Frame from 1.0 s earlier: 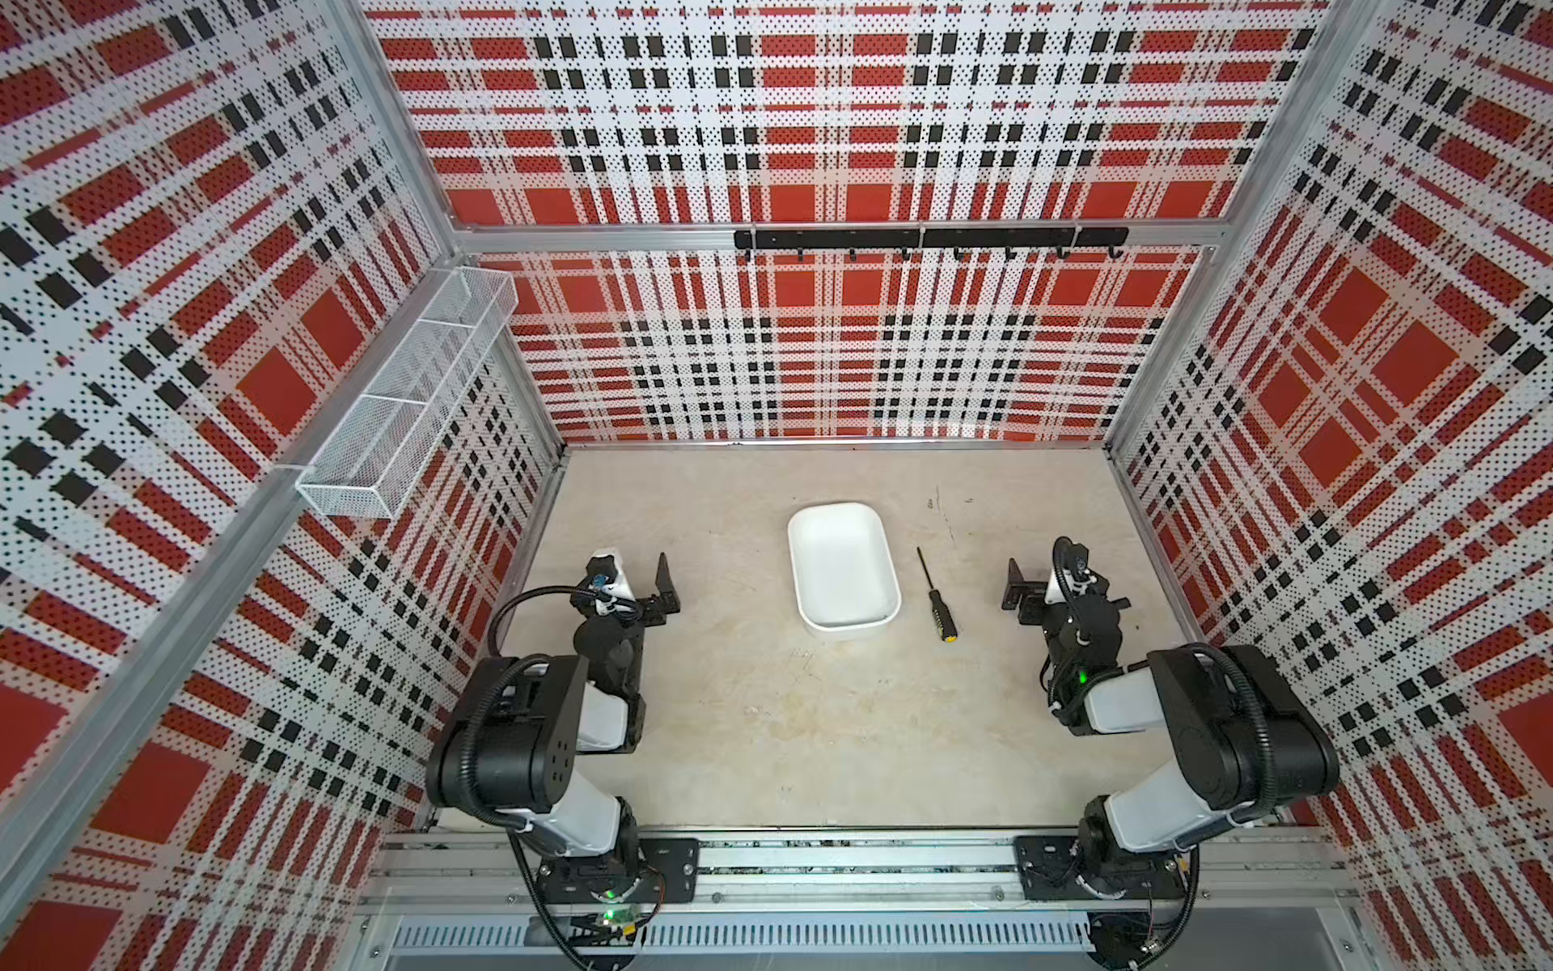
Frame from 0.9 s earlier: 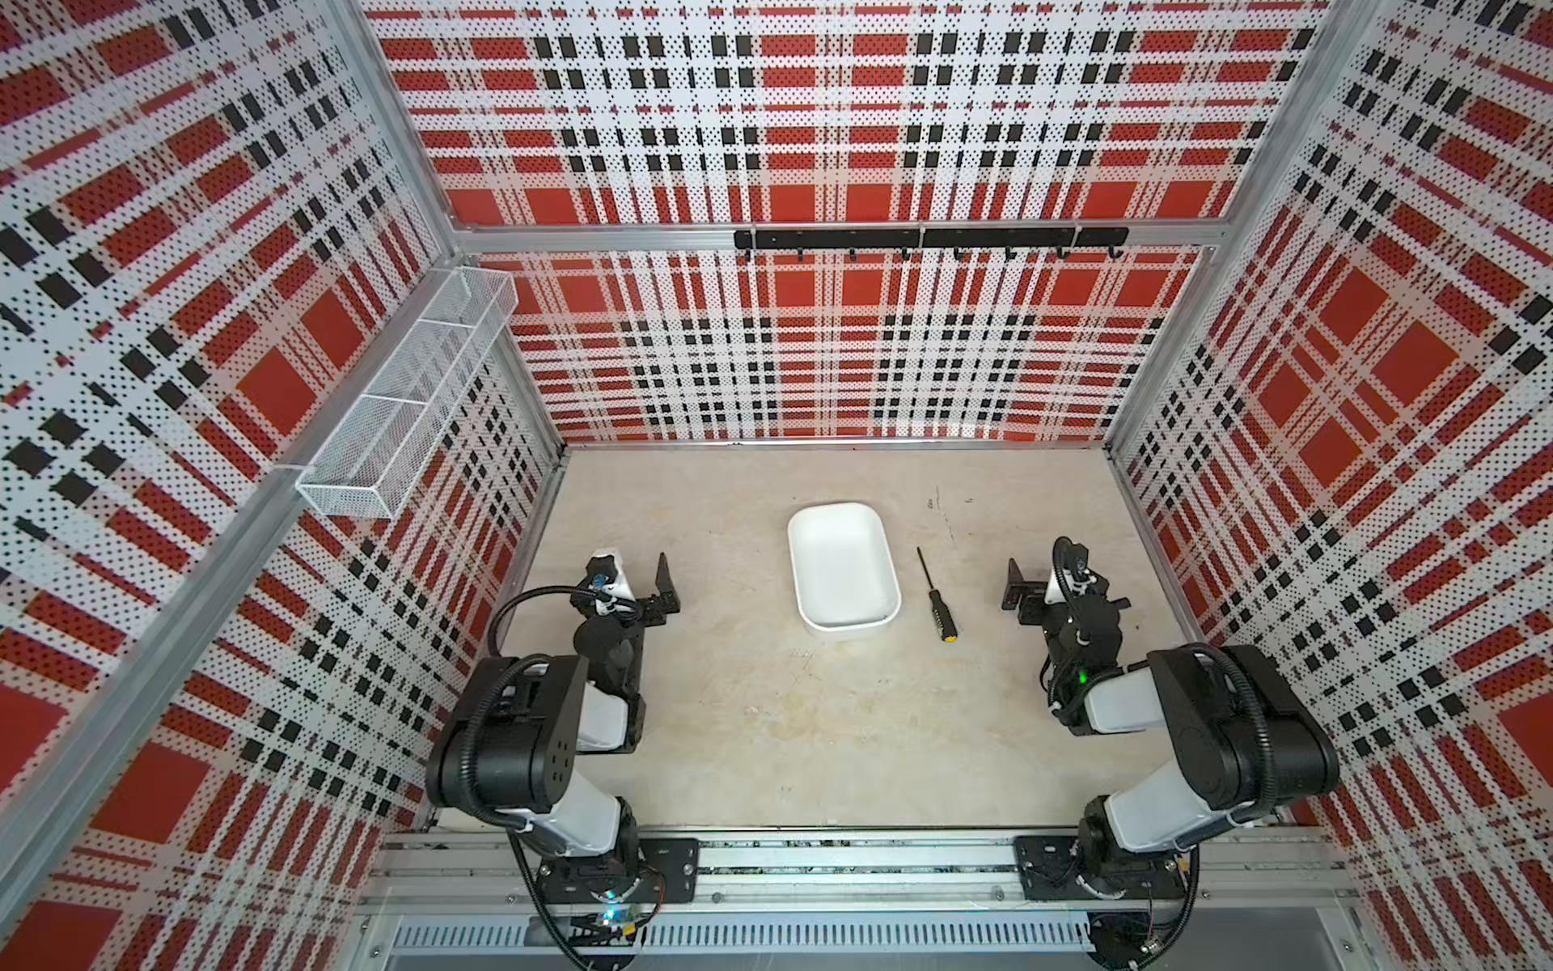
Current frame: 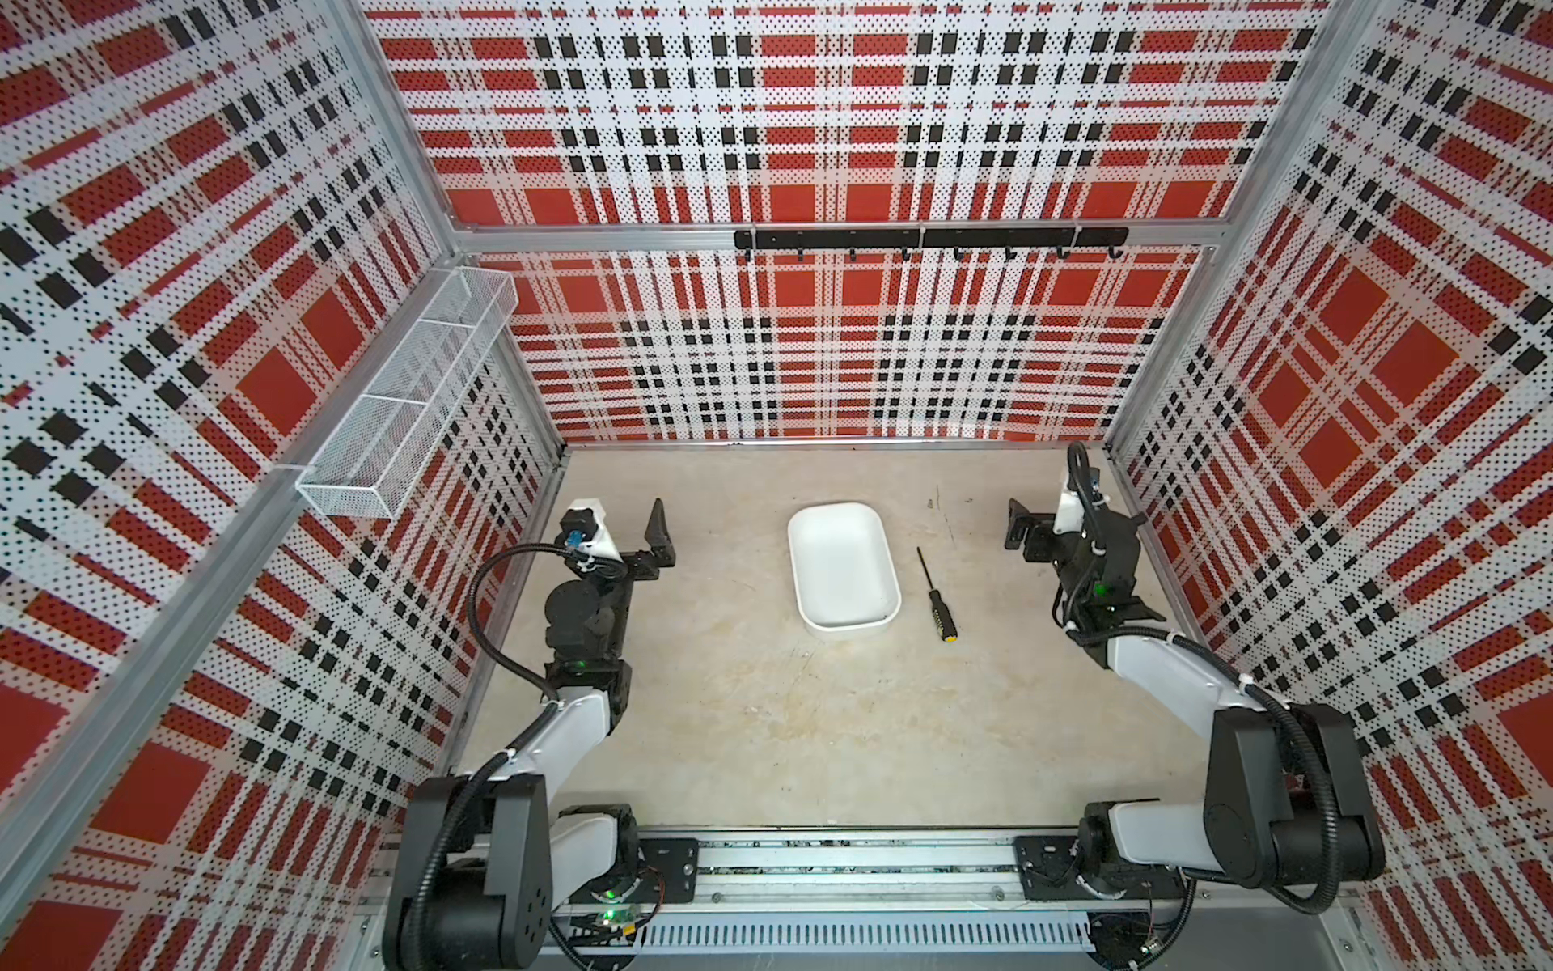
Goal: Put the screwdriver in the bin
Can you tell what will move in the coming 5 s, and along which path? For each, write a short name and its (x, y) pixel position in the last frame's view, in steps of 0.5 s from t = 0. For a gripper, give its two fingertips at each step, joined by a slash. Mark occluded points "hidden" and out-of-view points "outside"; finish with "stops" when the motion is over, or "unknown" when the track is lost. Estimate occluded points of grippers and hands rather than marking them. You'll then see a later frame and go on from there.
black and yellow screwdriver: (937, 597) (937, 597) (937, 597) (937, 597) (937, 597) (932, 588) (868, 519) (849, 546) (842, 563) (847, 578) (847, 583)
left gripper: (658, 500)/(599, 502) (723, 527)/(675, 527) (747, 566)/(706, 566) stops
right gripper: (1012, 500)/(1068, 498) (944, 561)/(983, 549) (925, 602)/(954, 592) (925, 606)/(952, 599) (932, 614)/(949, 612) (932, 607)/(949, 603) (866, 543)/(883, 540) (842, 570)/(861, 568) (835, 585)/(854, 583) (837, 597)/(857, 595) (835, 600)/(862, 597)

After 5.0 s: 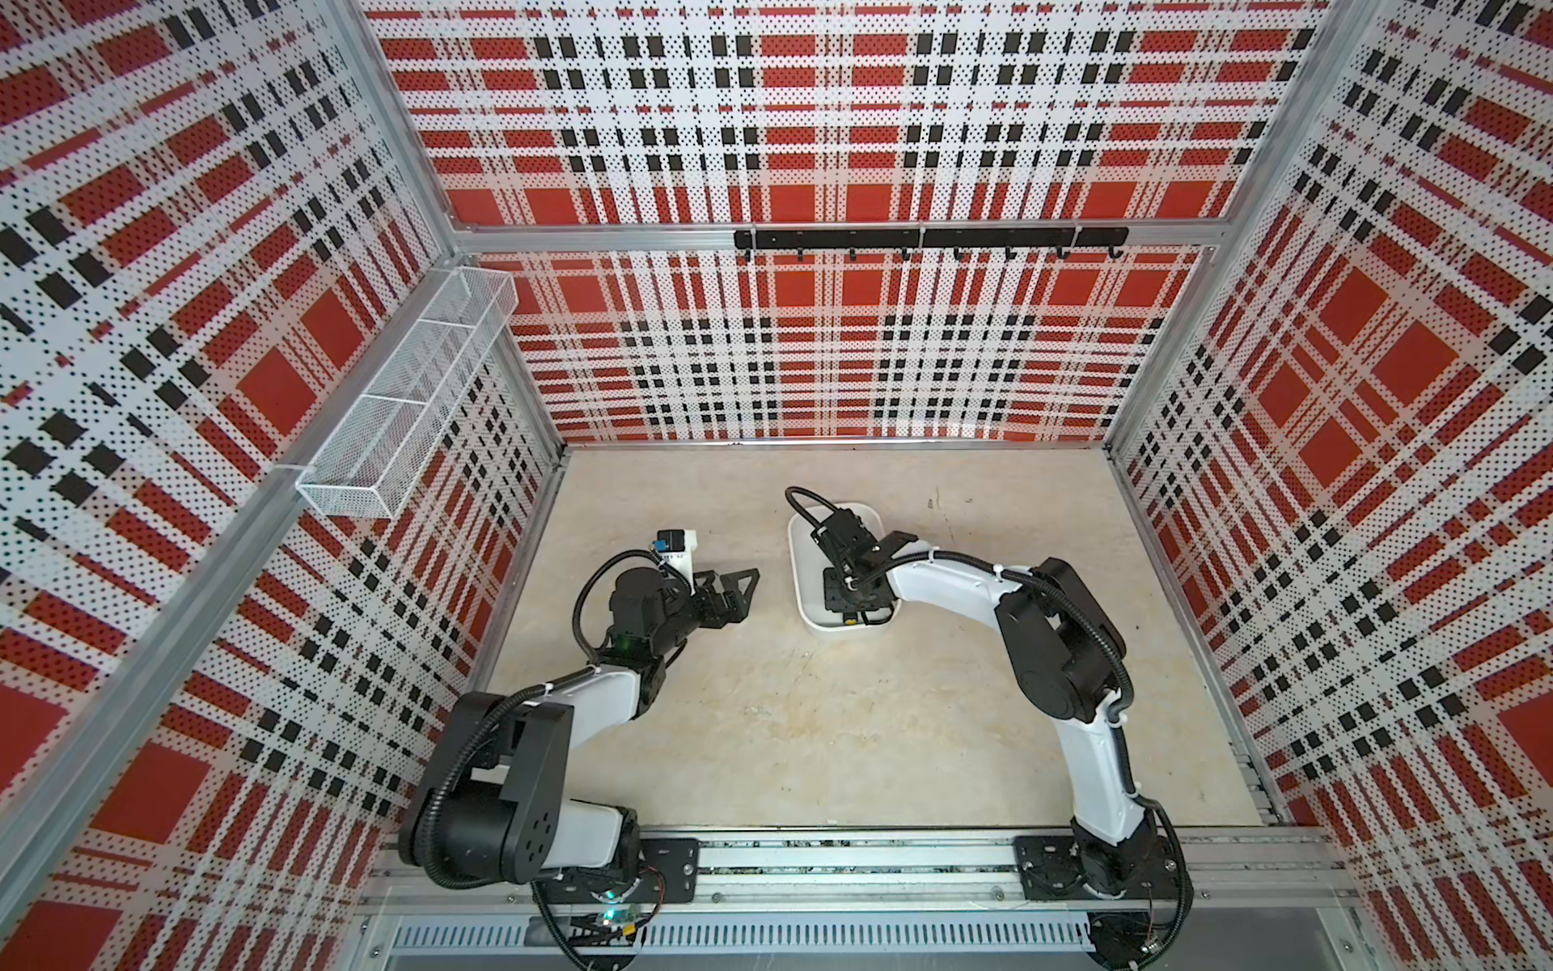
left gripper: (757, 570)/(716, 573) (728, 558)/(681, 560) (698, 546)/(647, 548) (669, 536)/(613, 537) (655, 539)/(602, 539) (657, 565)/(606, 565) stops
right gripper: (835, 600)/(861, 597) (888, 582)/(923, 580) (941, 564)/(984, 563) (1013, 559)/(1063, 561) (1063, 590)/(1114, 592) (1053, 584)/(1103, 586) (1038, 567)/(1086, 567) (1029, 554)/(1077, 556) stops

